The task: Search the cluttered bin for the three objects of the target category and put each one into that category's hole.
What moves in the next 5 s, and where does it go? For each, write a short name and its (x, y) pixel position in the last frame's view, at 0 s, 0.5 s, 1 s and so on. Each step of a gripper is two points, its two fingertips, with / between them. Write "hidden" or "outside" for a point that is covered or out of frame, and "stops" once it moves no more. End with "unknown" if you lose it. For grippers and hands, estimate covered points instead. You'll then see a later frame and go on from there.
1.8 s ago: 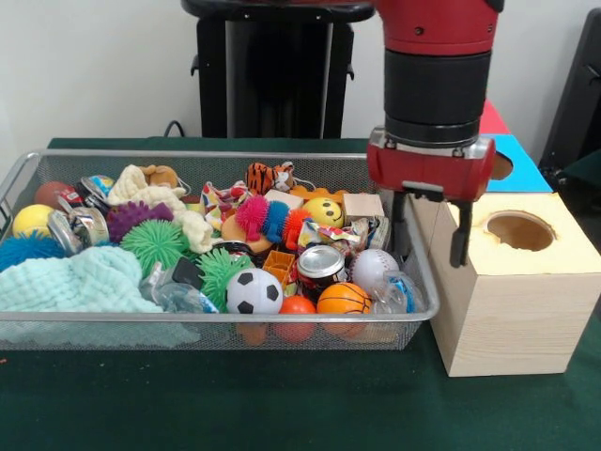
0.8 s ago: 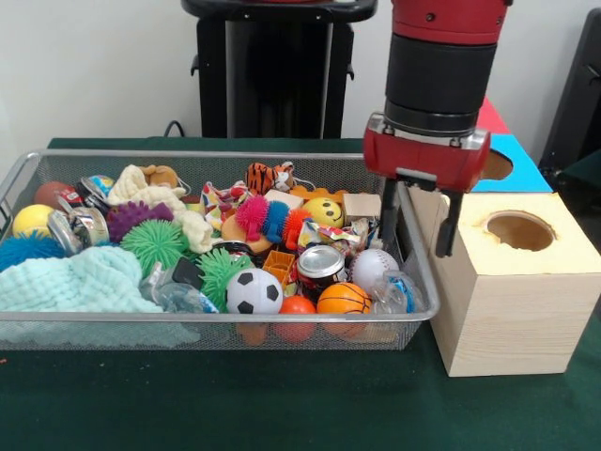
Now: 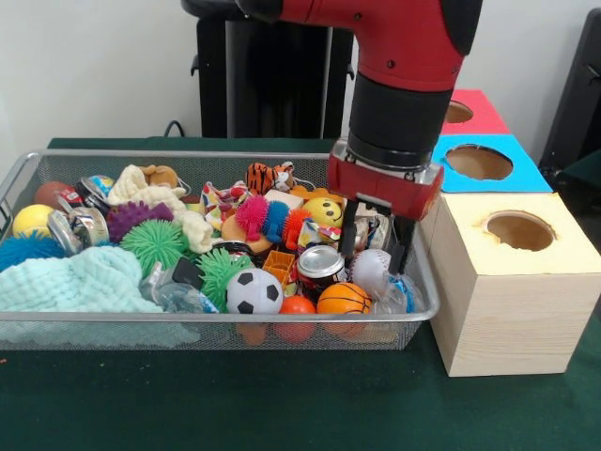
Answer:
gripper: (383, 268)/(345, 255) (389, 284)/(352, 271) (397, 289)/(361, 276) (414, 289)/(378, 276) (423, 298)/(387, 286) (421, 312)/(384, 299) (419, 314)/(382, 301) (387, 308)/(350, 294) (367, 306)/(330, 292) (373, 309)/(337, 295) (404, 308)/(368, 294)

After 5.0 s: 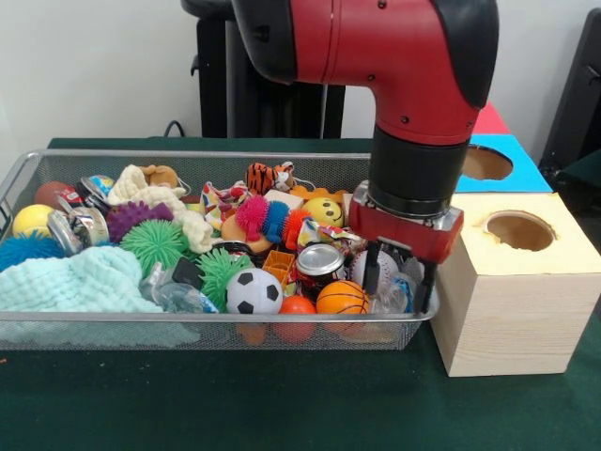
gripper: (404, 308)/(368, 294) (418, 299)/(380, 286) (403, 294)/(365, 280) (398, 286)/(362, 273) (414, 284)/(377, 272) (423, 293)/(387, 281) (421, 295)/(385, 283) (421, 296)/(385, 284) stops

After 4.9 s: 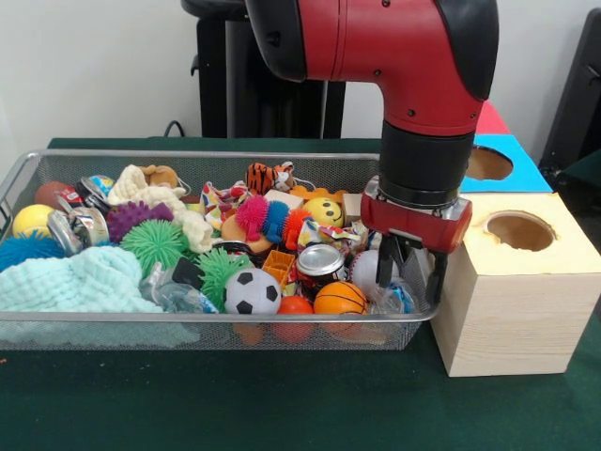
crushed clear plastic bottle: (391, 303) (384, 309) (384, 312) (385, 310) (387, 300) (393, 252) (400, 223) (402, 227) (398, 396) (488, 437) (512, 442)
small orange basketball: (340, 309) (339, 307) (334, 305) (333, 303) (337, 303) (368, 312) (382, 314) stops
gripper: (418, 299)/(382, 287) (393, 310)/(359, 297) (381, 320)/(361, 313) (367, 320)/(366, 320) (367, 314)/(366, 313) (373, 254)/(372, 253) (374, 218)/(373, 217) (374, 189)/(374, 189) (403, 150)/(403, 150) (438, 141)/(438, 141) (439, 146)/(439, 146)

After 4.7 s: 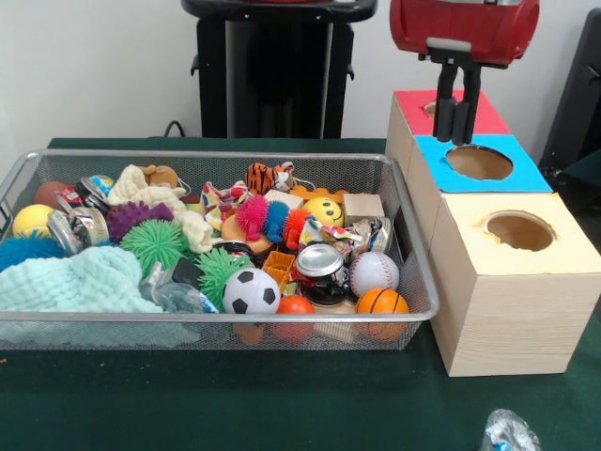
gripper: (442, 141)/(442, 141) (435, 150)/(435, 150) (356, 186)/(356, 186) (322, 204)/(322, 204) (322, 256)/(322, 256) (321, 264)/(321, 264) (315, 245)/(315, 245) (310, 196)/(310, 196) (280, 177)/(280, 177) (287, 185)/(287, 185) (302, 200)/(302, 200)

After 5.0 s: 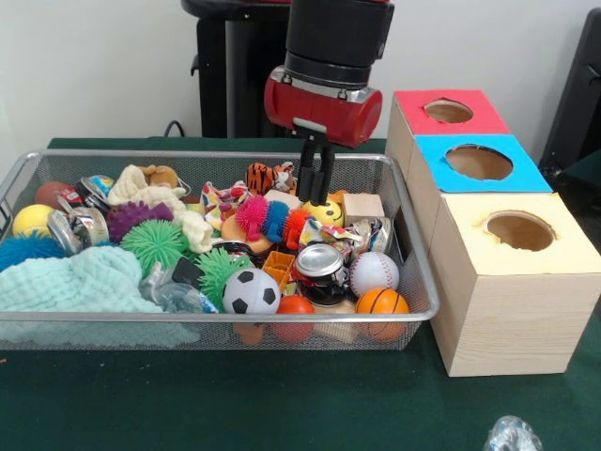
gripper: (304, 200)/(304, 200) (318, 193)/(318, 193) (327, 179)/(327, 179) (332, 177)/(332, 177) (333, 180)/(333, 180) (336, 204)/(336, 204) (345, 225)/(345, 225) (384, 251)/(384, 251) (373, 283)/(373, 283) (360, 305)/(360, 305) (367, 310)/(367, 310)

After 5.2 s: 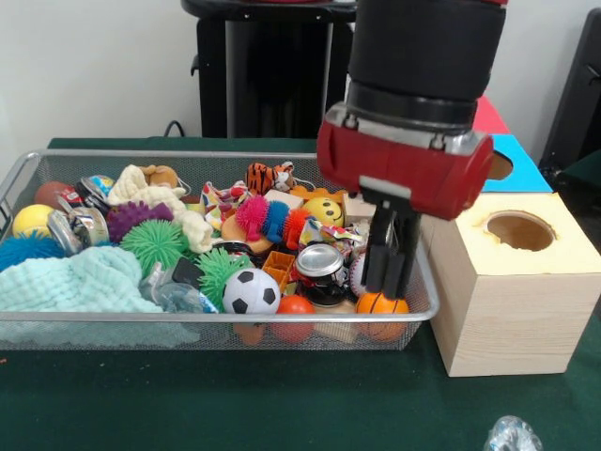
gripper: (372, 294)/(372, 294) (404, 239)/(404, 239) (417, 220)/(417, 220) (415, 222)/(415, 222) (412, 225)/(412, 225) (411, 225)/(411, 225) (401, 223)/(401, 223) (393, 221)/(393, 221) (397, 221)/(397, 221) stops

